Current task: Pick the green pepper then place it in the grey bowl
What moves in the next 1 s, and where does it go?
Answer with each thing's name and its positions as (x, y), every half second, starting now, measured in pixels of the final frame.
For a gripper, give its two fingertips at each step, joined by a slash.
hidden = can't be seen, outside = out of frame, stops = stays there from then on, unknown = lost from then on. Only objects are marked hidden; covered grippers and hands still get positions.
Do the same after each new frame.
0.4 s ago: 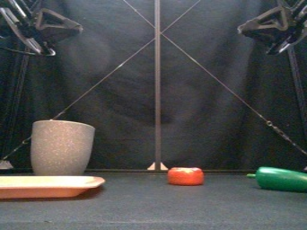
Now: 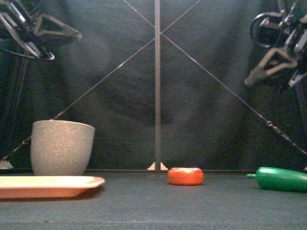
right gripper: (246, 82)/(248, 85) (262, 120)/(265, 148) (272, 155)/(274, 173)

